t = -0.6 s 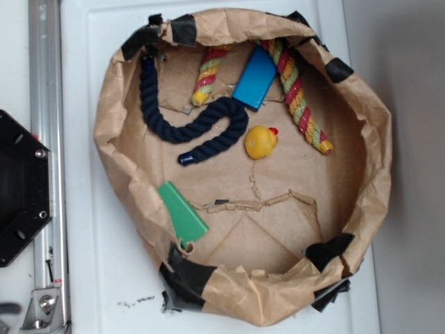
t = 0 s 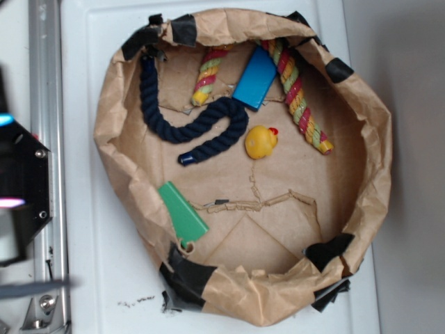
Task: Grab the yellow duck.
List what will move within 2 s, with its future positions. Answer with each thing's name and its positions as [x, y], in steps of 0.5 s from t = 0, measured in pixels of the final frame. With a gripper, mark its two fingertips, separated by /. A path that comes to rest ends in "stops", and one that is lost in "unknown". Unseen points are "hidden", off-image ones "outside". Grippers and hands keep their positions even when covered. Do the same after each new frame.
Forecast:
yellow rubber duck: [261, 142] [261, 142] [255, 143] [249, 144] [242, 145]
black robot gripper: outside [138, 153]/[152, 105] [167, 155]/[179, 107] [204, 157]/[212, 110] [240, 159]/[246, 113]

